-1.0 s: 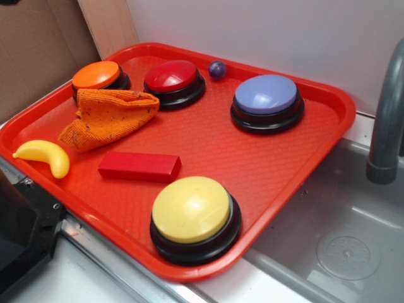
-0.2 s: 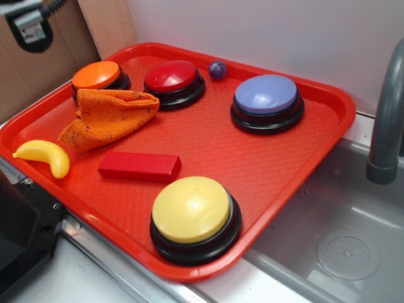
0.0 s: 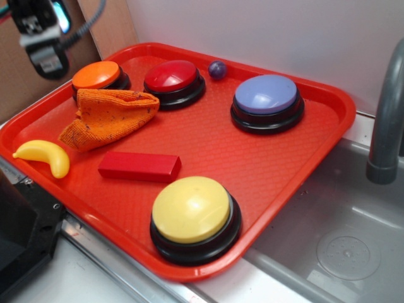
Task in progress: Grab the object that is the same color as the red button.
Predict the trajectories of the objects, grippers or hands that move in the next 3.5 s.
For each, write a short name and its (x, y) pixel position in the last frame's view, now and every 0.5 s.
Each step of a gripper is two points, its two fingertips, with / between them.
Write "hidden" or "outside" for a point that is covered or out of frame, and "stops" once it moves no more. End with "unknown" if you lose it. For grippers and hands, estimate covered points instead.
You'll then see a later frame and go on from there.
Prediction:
red rectangular block: (140, 167) (140, 167) (140, 167) (140, 167) (139, 167) (139, 168) (141, 167) (129, 127)
robot's right gripper: (69, 33)/(70, 62) (129, 78)/(105, 118) (157, 116)/(135, 155) (162, 138)/(138, 177) (164, 147)/(141, 186) (164, 160)/(148, 191) (166, 155)/(154, 183) (150, 102)/(148, 125)

